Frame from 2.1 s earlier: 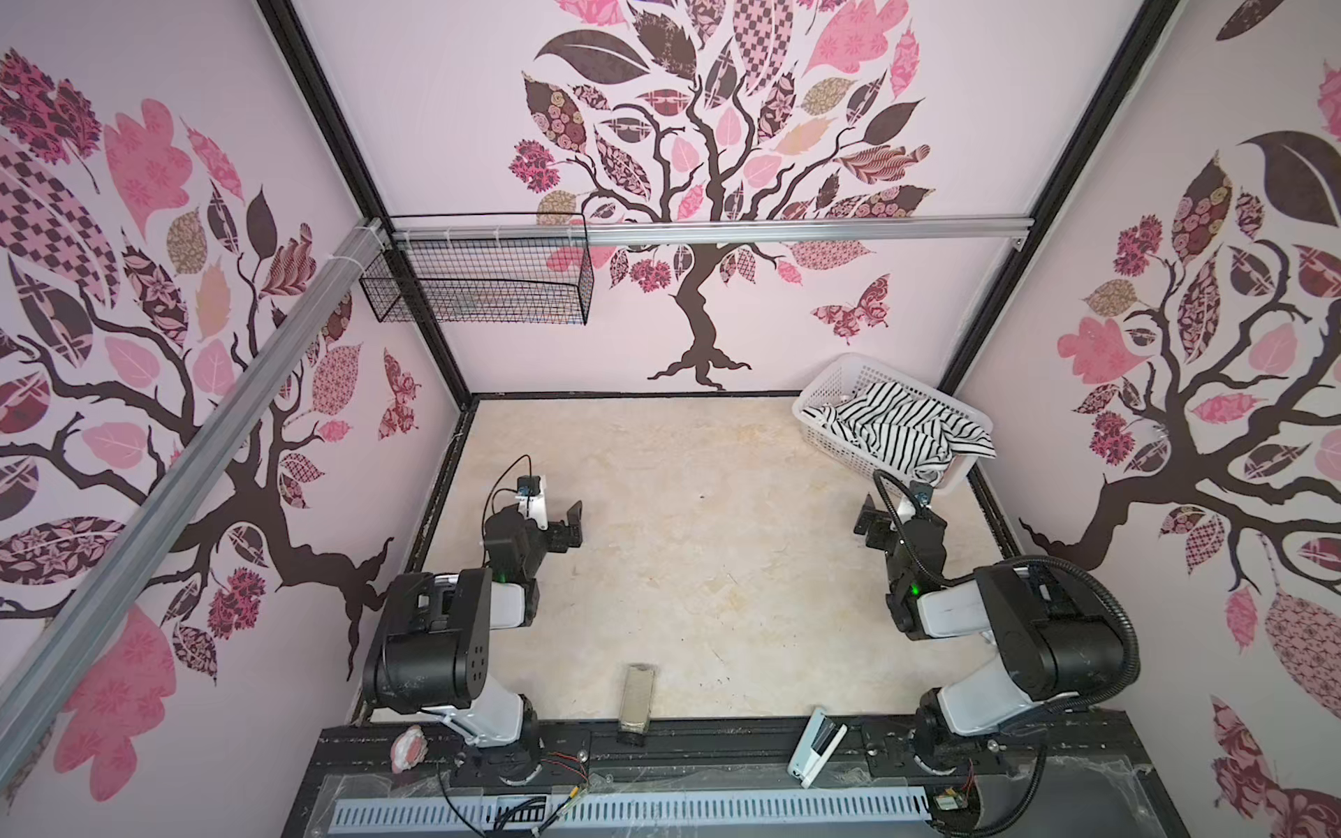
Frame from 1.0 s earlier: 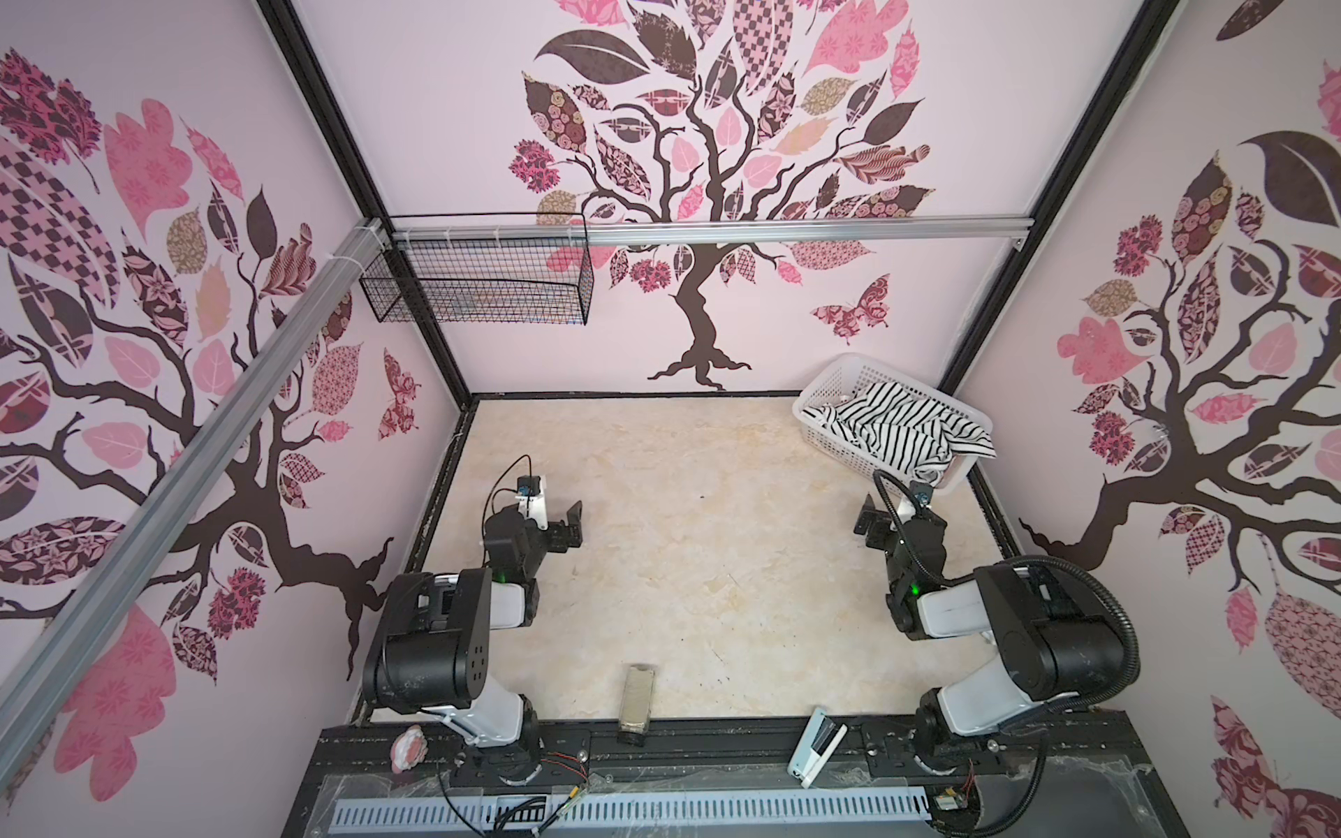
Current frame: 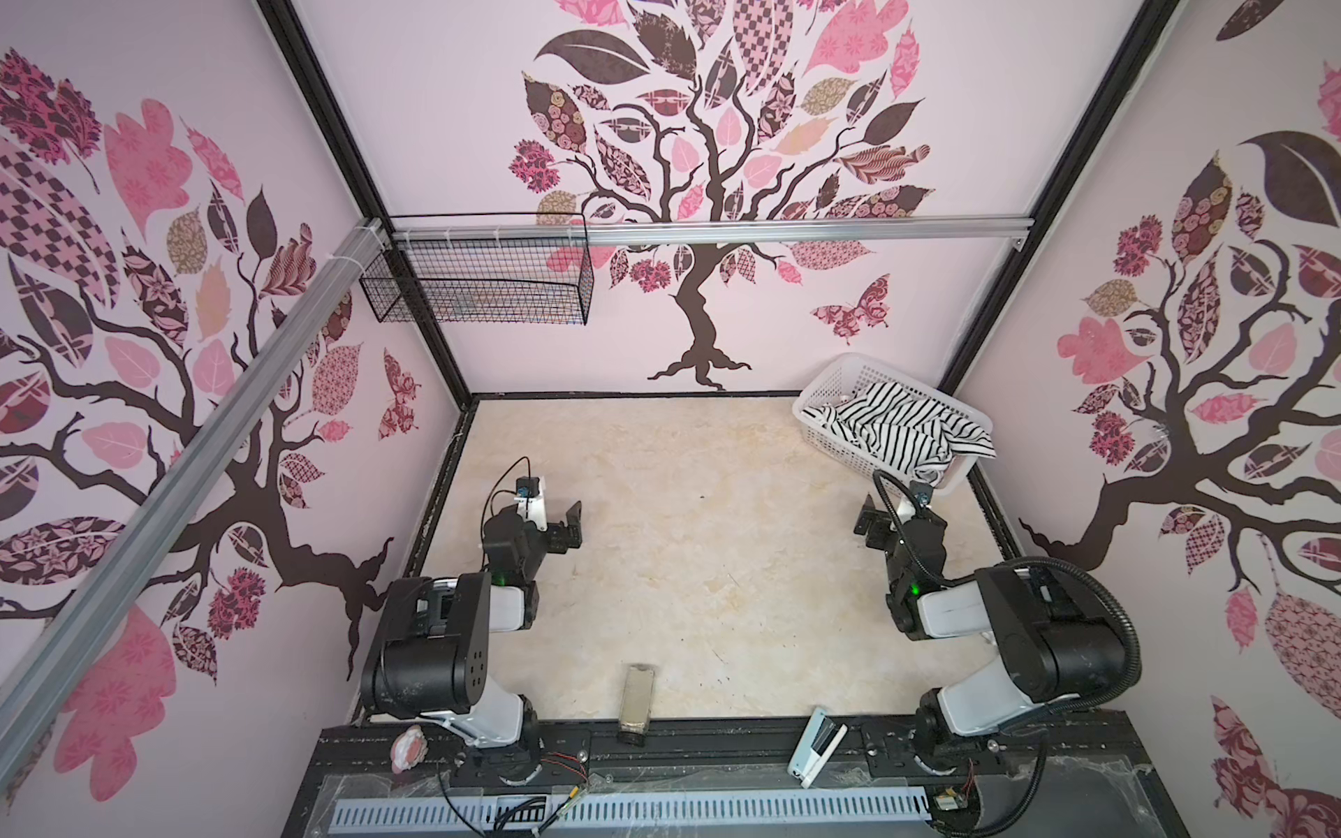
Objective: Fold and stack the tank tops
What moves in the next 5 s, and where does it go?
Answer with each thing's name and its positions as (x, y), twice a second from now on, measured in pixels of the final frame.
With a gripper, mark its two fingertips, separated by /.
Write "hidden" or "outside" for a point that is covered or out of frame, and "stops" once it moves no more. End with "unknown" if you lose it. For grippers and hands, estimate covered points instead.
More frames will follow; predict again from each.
robot's left gripper: (531, 500)/(579, 502) (531, 454)/(579, 456) (608, 480)/(650, 496) (620, 496)/(660, 515) stops
robot's right gripper: (867, 497)/(918, 506) (903, 421)/(953, 450) (910, 424)/(952, 447) (899, 446)/(934, 462) (902, 454)/(945, 472) (920, 467)/(920, 467) (945, 398)/(946, 398) (910, 461)/(925, 469) (912, 454)/(935, 466) (915, 450)/(939, 461) (923, 455)/(924, 455)

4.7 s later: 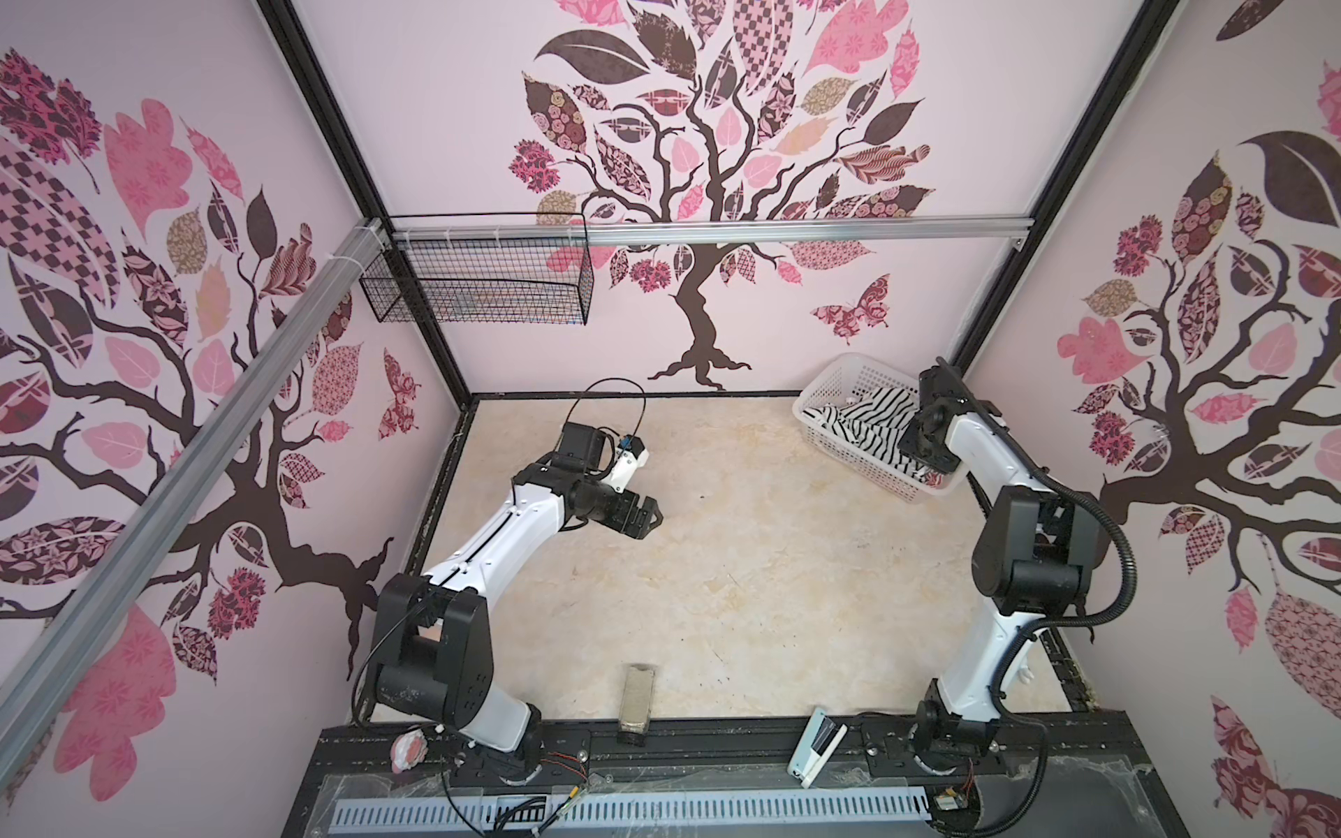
black-and-white striped tank top: (884, 425) (884, 425) (853, 399) (755, 436) (687, 493) (704, 515) stops
robot's left gripper: (620, 503)/(660, 520) (619, 503)/(660, 520) (605, 497)/(648, 511) (575, 489)/(621, 493) (565, 479)/(613, 485) (616, 508)/(651, 521) (646, 509)/(671, 506) (654, 513)/(671, 505) stops
robot's right gripper: (916, 450)/(937, 461) (920, 431)/(921, 431) (879, 277)/(879, 278) (747, 304)/(747, 304) (746, 396)/(746, 397) (795, 521)/(796, 521) stops

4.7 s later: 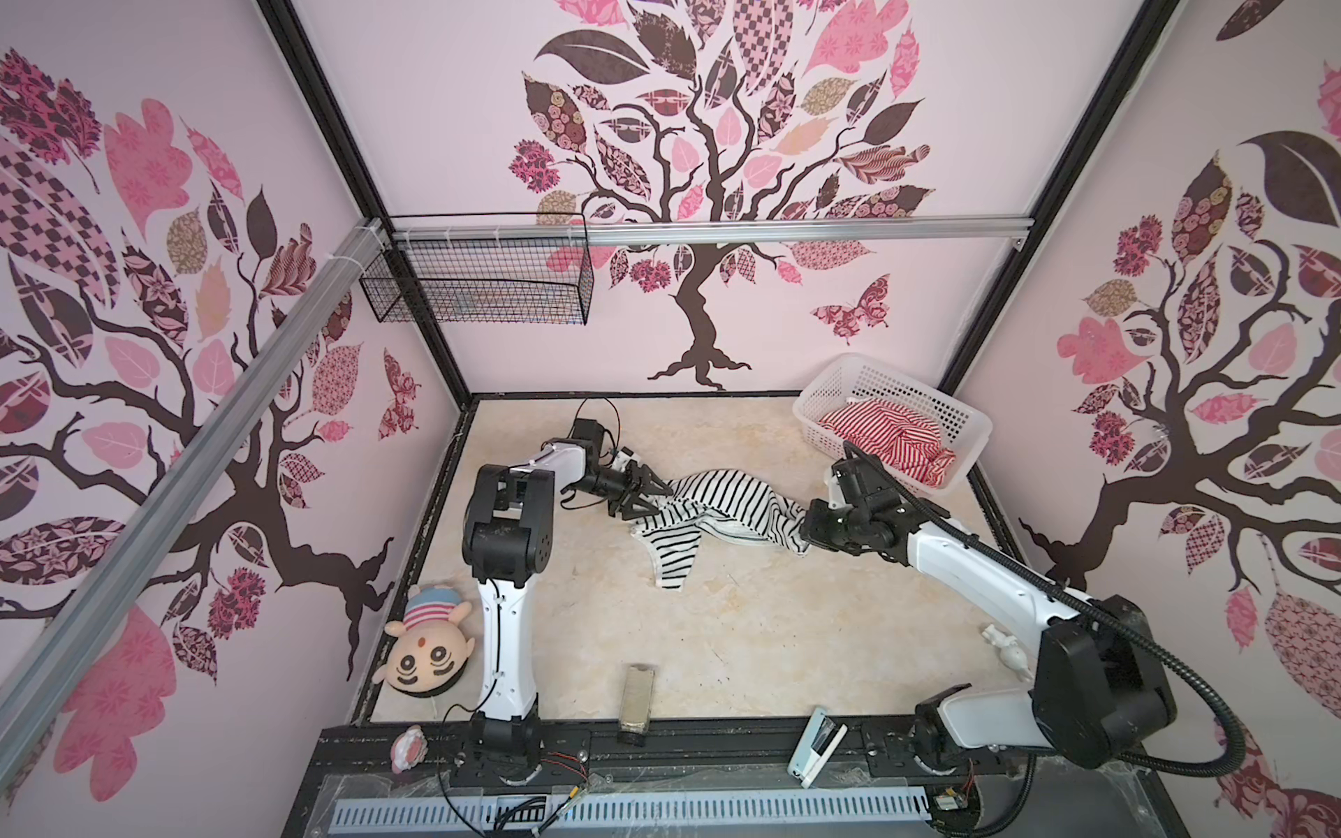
black-and-white striped tank top: (708, 515) (706, 515) (704, 515) (678, 486) (652, 457) (664, 442) (700, 432) (702, 490) (679, 499) (639, 513) (639, 513)
robot's left gripper: (658, 510)/(671, 492) (663, 509)/(671, 498) (664, 482)/(665, 481) (576, 388)/(576, 386) (546, 365)/(546, 364) (551, 353)/(552, 352) (594, 418)/(596, 417) (591, 487)/(593, 487) (575, 453)/(580, 452) (520, 458)/(546, 456) (581, 501)/(605, 507)
robot's right gripper: (801, 529)/(801, 529) (801, 529)/(801, 529) (797, 516)/(797, 516) (794, 426)/(794, 426) (796, 430)/(797, 430) (762, 373)/(762, 373) (777, 447)/(777, 448) (756, 578)/(756, 579) (652, 609)/(664, 616) (703, 591)/(721, 598) (711, 554)/(727, 561)

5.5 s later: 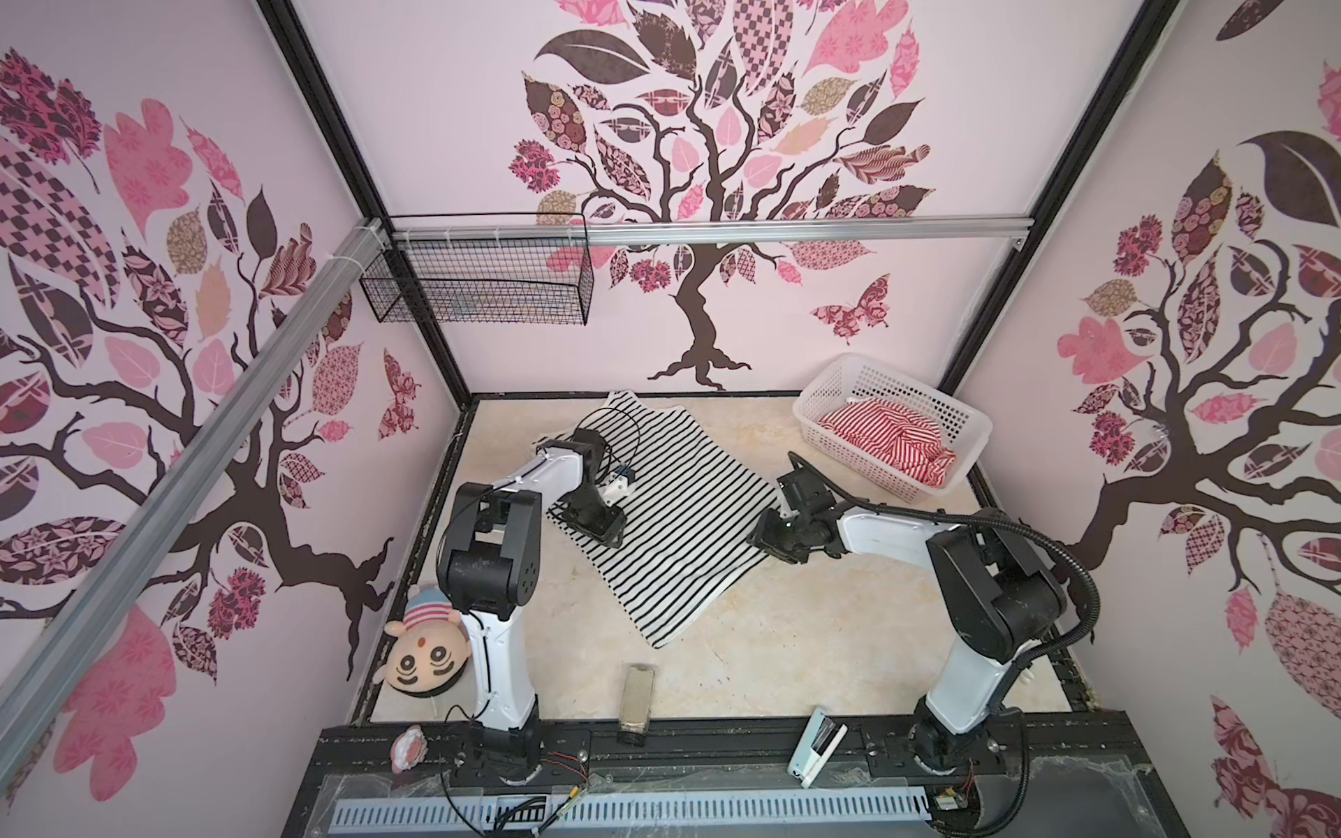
black-and-white striped tank top: (658, 513) (667, 520) (671, 523) (680, 528) (688, 531) stops
robot's left gripper: (597, 534)/(618, 545) (613, 551)/(634, 567) (587, 478)/(612, 484) (581, 502)/(606, 509) (589, 541)/(615, 550) (583, 513)/(612, 522) (584, 543)/(612, 565) (587, 544)/(613, 566) (593, 548)/(619, 570) (600, 556)/(623, 579) (610, 592)/(623, 620)
robot's right gripper: (748, 540)/(765, 549) (739, 532)/(758, 539) (683, 618)/(703, 619) (722, 627)/(744, 629) (795, 591)/(819, 596) (797, 599)/(822, 605) (817, 633)/(838, 641) (818, 627)/(830, 633) (817, 616)/(828, 623) (818, 618)/(819, 618) (828, 617)/(829, 618)

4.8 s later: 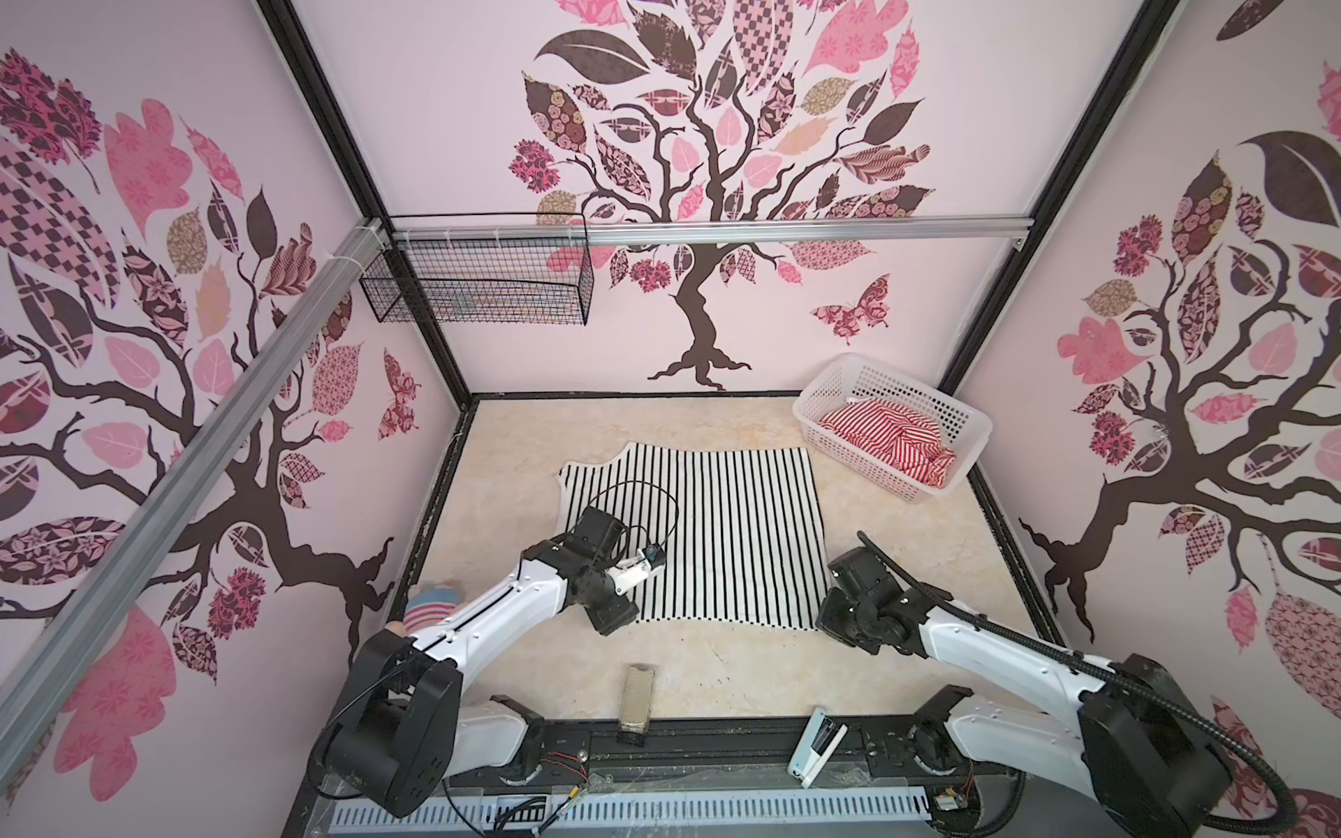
robot's left gripper: (615, 589)/(631, 619) (610, 602)/(619, 625) (616, 611)/(623, 631) (617, 618)/(622, 632) (620, 620)/(620, 623) (627, 645)/(628, 647) (619, 608)/(619, 610) (623, 568)/(624, 570) (619, 549)/(619, 551) (609, 537)/(615, 547) (583, 518)/(599, 539)
robot's right gripper: (825, 624)/(826, 624) (826, 611)/(827, 612) (825, 613)/(826, 613) (825, 612)/(826, 613) (826, 611)/(826, 611) (835, 605)/(836, 606) (837, 566)/(837, 567) (825, 539)/(826, 539) (817, 528)/(818, 528) (802, 507)/(817, 513) (792, 534)/(808, 541)

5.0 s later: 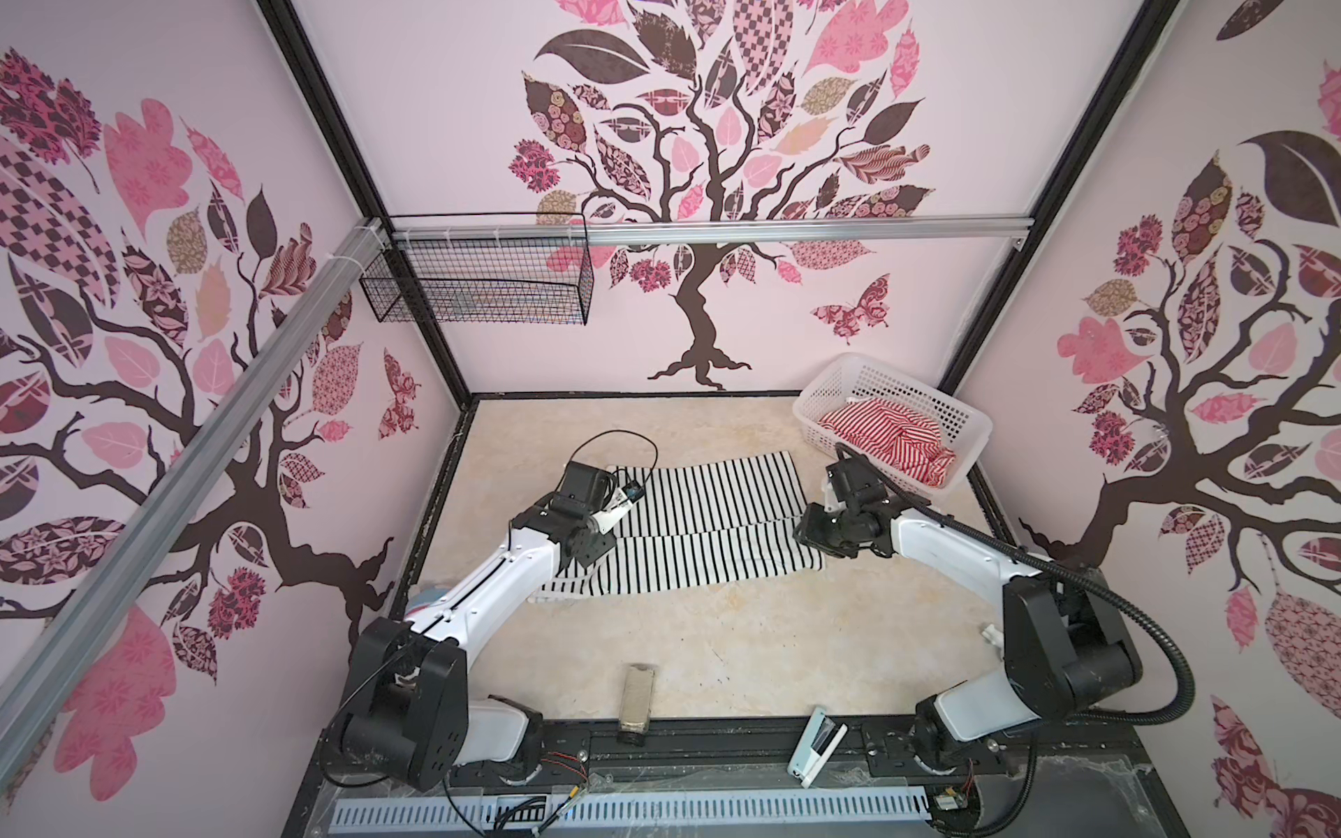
black-and-white striped tank top: (683, 528) (683, 528) (683, 528) (681, 528) (681, 526) (691, 538) (703, 559) (712, 576) (712, 576) (703, 574) (673, 580)
robot's left gripper: (583, 518)/(599, 539) (553, 563)/(569, 583) (548, 559)/(561, 580) (558, 535)/(575, 554) (597, 559)/(613, 578) (591, 572)/(605, 592) (578, 605)/(589, 628) (606, 557)/(620, 578) (626, 570)/(639, 590) (611, 584)/(623, 604) (574, 586)/(587, 608)
robot's right gripper: (792, 534)/(808, 541) (785, 557)/(805, 565) (816, 580)/(840, 588) (814, 572)/(837, 581) (783, 547)/(802, 556) (793, 582)/(813, 593) (811, 630)/(832, 643) (809, 594)/(833, 607) (800, 587)/(824, 599) (783, 595)/(807, 606) (739, 608)/(763, 617)

